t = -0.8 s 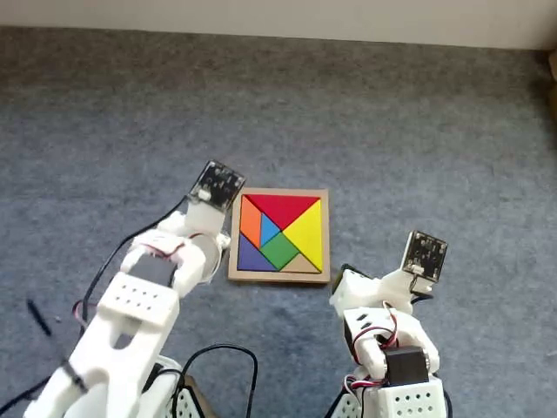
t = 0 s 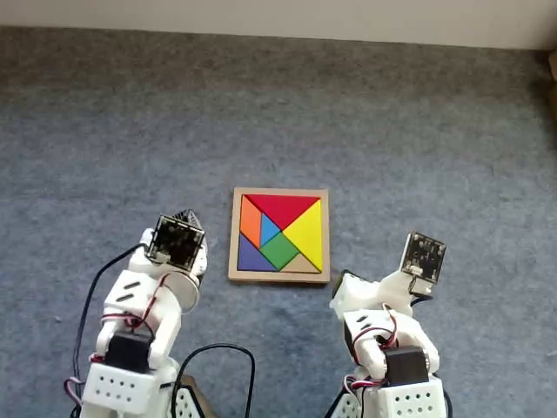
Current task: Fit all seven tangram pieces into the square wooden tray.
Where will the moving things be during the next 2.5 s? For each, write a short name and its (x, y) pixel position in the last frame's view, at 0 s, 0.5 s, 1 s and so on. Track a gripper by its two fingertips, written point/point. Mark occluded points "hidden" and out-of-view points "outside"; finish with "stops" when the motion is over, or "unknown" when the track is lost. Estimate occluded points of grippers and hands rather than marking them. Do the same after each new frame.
left gripper: (191, 210)/(185, 211) (189, 265)/(182, 263) (188, 275)/(181, 273) stops

